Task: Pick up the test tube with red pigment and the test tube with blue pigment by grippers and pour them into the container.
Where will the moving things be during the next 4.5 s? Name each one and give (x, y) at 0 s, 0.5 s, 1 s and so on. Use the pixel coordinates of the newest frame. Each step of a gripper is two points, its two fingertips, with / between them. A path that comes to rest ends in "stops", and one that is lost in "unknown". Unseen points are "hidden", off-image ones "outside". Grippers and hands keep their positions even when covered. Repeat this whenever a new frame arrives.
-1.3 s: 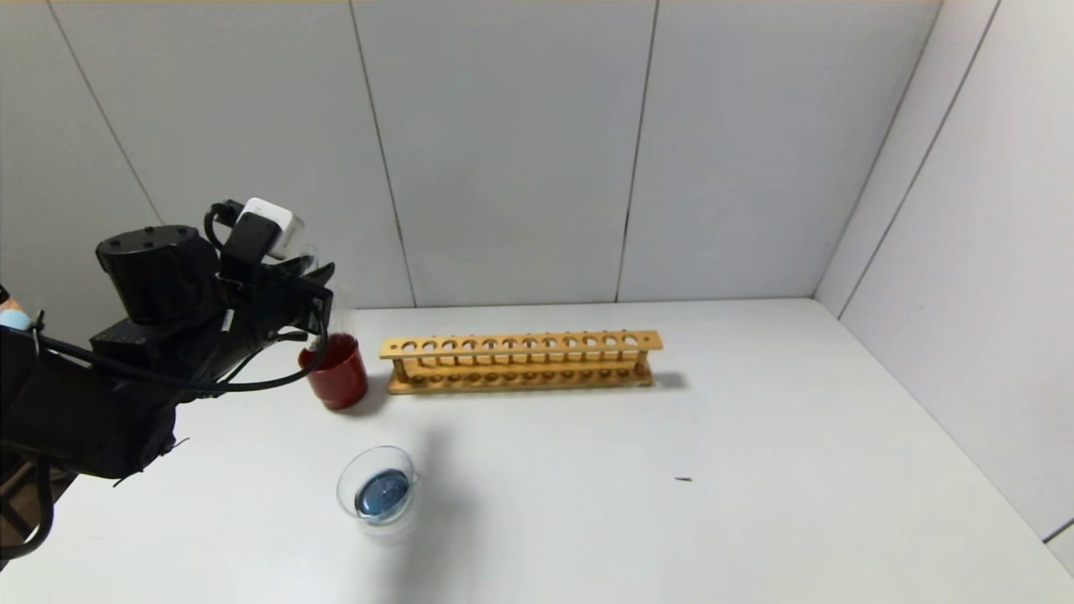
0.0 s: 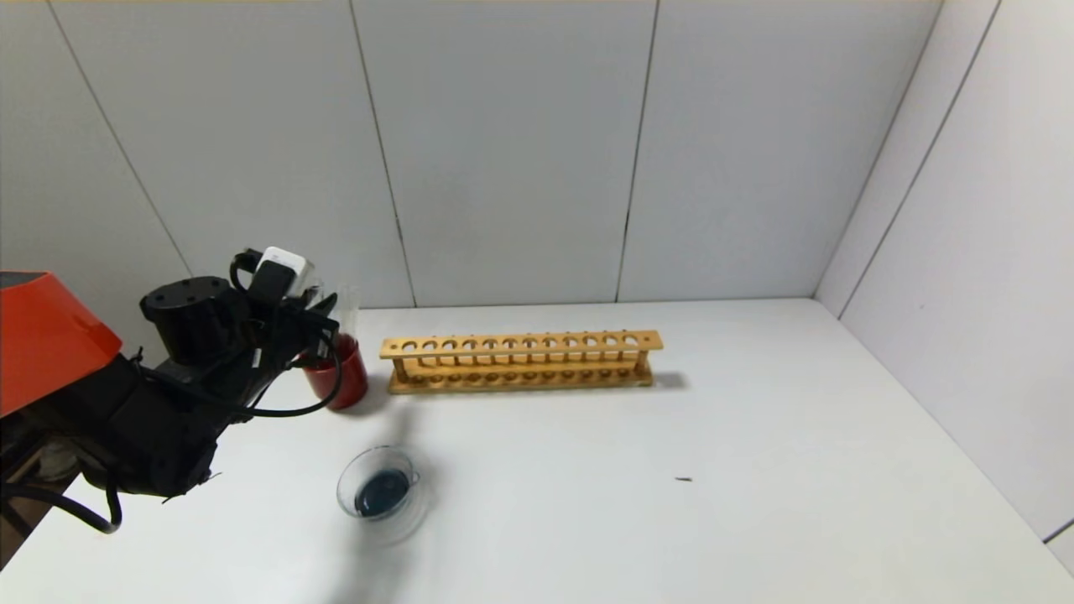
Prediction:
robot's left gripper: (318, 289)/(330, 293) (319, 299)/(338, 305) (297, 290)/(359, 311) (290, 268)/(360, 294) (257, 194)/(338, 225) (50, 108)/(191, 147) outside outside outside outside

